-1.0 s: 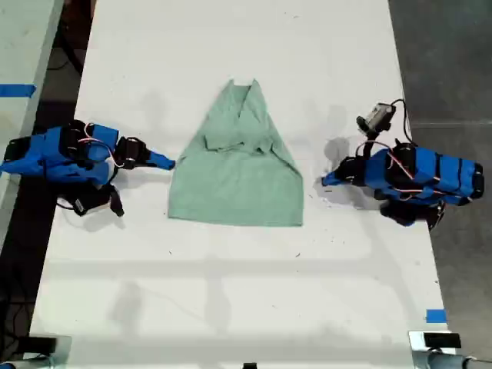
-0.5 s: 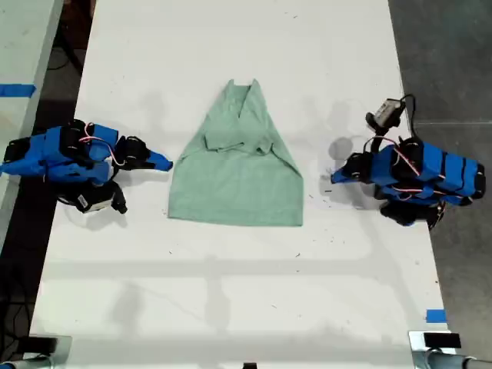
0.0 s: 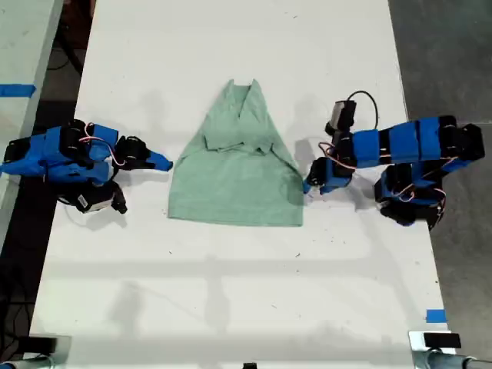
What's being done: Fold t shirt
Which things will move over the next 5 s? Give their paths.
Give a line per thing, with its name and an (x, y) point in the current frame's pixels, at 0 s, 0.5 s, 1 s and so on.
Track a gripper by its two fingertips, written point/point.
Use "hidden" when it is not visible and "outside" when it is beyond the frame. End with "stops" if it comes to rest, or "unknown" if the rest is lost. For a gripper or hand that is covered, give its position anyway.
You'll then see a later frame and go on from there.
green t-shirt: (237, 166) (244, 167) (249, 167) (243, 166) stops
robot's right gripper: (317, 188)/(327, 190) (307, 192)/(318, 193) (313, 184)/(314, 184) (267, 184)/(268, 184) (254, 187)/(264, 186) (300, 174)/(302, 174) (325, 186)/(326, 186) stops

